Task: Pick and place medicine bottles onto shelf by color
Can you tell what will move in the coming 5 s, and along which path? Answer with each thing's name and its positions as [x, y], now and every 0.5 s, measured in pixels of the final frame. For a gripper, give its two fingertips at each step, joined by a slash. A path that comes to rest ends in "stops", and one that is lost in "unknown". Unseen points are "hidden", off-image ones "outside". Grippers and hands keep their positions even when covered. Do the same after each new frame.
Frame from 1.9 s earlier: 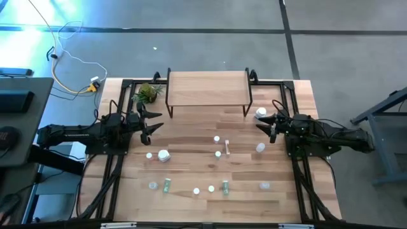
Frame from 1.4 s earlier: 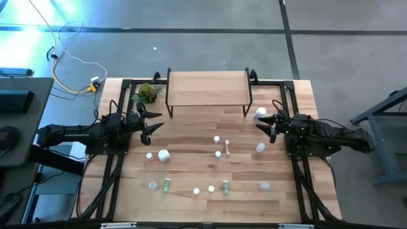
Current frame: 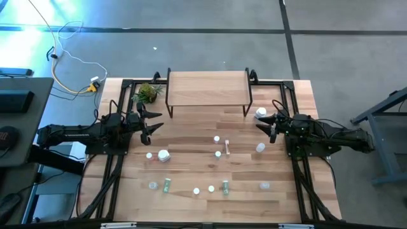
robot's left gripper: [163, 115]/[164, 124] [163, 115]/[164, 122] [162, 112]/[163, 118] [162, 112]/[162, 117] [161, 110]/[161, 114] [162, 110]/[162, 119] [164, 123]/[166, 132] [166, 147]/[166, 156] [162, 149]/[164, 159] stops

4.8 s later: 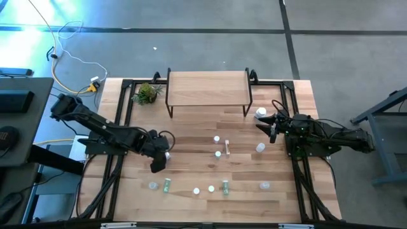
large white medicine bottle: [164, 156] [164, 156] [166, 121] [169, 87] [171, 52] [174, 61] [176, 71] [178, 78] [179, 81] [180, 84] [181, 85]
robot's left gripper: [163, 150]/[165, 159] [163, 152]/[164, 158] [173, 140]/[174, 147] [178, 95]/[180, 103] [168, 49]/[170, 58] [172, 44]/[172, 52] [177, 65]/[176, 72] [179, 75]/[178, 82] [178, 78]/[177, 85] [180, 80]/[179, 86] [182, 82]/[180, 89]

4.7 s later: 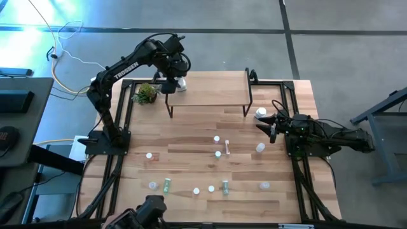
robot's left gripper: [181, 81]/[180, 87] [182, 83]/[181, 89] [184, 85]/[183, 92] [184, 84]/[183, 91] [185, 82]/[184, 90] [186, 82]/[186, 89] [186, 81]/[185, 90] [186, 77]/[185, 87] [187, 80]/[187, 90] [190, 97]/[190, 107] [192, 126]/[191, 136]

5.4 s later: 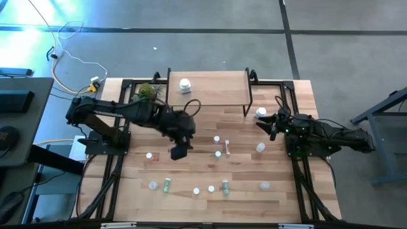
translucent white bottle: [260, 148] [260, 148] [260, 148] [260, 148] [260, 148] hidden hidden hidden [242, 121] [242, 85] [241, 77]
robot's left gripper: [192, 139]/[192, 149] [181, 146]/[183, 155] [172, 133]/[176, 142] [170, 121]/[175, 130] stops
robot's right gripper: [256, 123]/[258, 118] [259, 122]/[261, 116] [264, 133]/[266, 127] [265, 138]/[269, 133] [262, 144]/[268, 140] [259, 148]/[265, 143] [259, 149]/[265, 144] [259, 148]/[262, 145] [245, 129]/[247, 125] [244, 85]/[247, 81] [242, 79]/[244, 75]

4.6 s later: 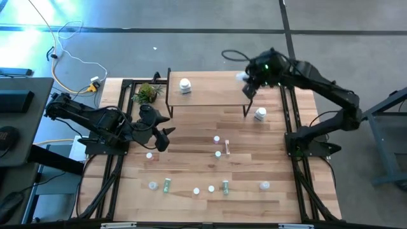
robot's left gripper: [171, 120]/[176, 128] [171, 120]/[176, 128] [171, 121]/[176, 129] [171, 121]/[176, 129] [171, 123]/[176, 131] [166, 126]/[172, 135] [161, 136]/[167, 145] [140, 146]/[150, 151] [138, 150]/[149, 152] [141, 152]/[153, 153] [140, 155]/[151, 157]
robot's right gripper: [244, 78]/[247, 74] [241, 82]/[244, 78] [242, 88]/[244, 84] [242, 89]/[245, 83] [241, 85]/[245, 78] [242, 80]/[246, 73] [246, 76]/[250, 69] stops

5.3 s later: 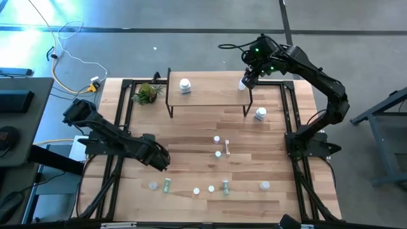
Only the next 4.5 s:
robot's left gripper: [143, 154]/[154, 156] [145, 155]/[154, 157] [146, 155]/[152, 156] [148, 157]/[153, 158] [161, 141]/[165, 142] [166, 100]/[170, 102] [156, 67]/[160, 69] [165, 61]/[169, 64] [172, 71]/[175, 74] [175, 78]/[178, 81]

